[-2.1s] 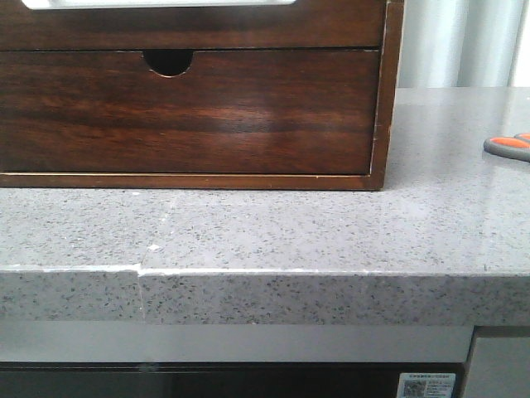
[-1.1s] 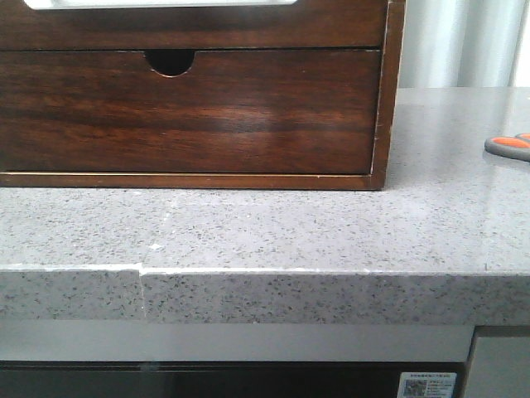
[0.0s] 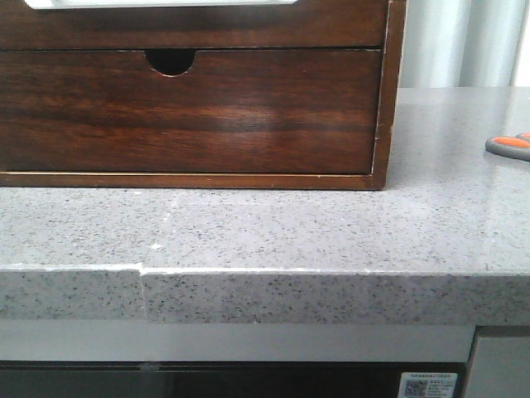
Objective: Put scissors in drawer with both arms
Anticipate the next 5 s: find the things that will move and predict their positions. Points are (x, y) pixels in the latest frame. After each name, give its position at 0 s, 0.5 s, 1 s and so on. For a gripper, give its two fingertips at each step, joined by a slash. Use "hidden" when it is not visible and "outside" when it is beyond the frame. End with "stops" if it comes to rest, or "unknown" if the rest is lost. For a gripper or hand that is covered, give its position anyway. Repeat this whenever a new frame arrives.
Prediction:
left gripper: outside outside outside outside outside (55, 31)/(51, 29) (73, 23)/(69, 19) (74, 22)/(70, 19) (68, 36)/(64, 33) (70, 32)/(66, 28) (69, 38)/(65, 35)

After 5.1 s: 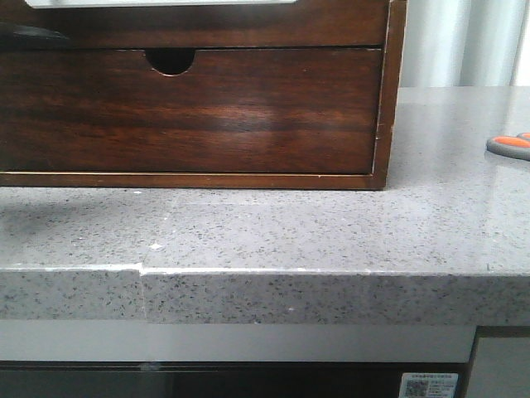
wooden drawer with white handle: (190, 23) (192, 23) (198, 24) (203, 27) (207, 30) stops
left gripper: (69, 40)/(65, 36) (81, 8)/(77, 4) (89, 5)/(85, 1) (79, 7)/(75, 3) outside outside outside outside outside outside outside

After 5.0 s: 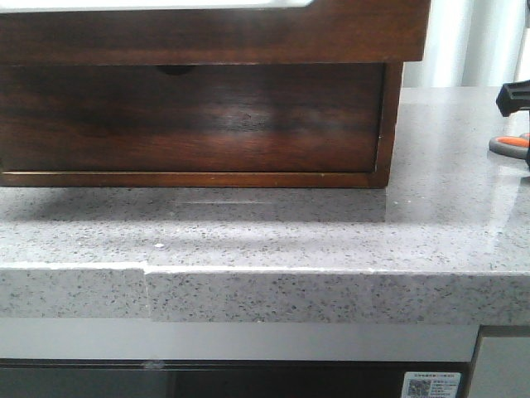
grey and orange scissors: (513, 147) (508, 147) (518, 122) hidden hidden hidden hidden hidden hidden hidden hidden

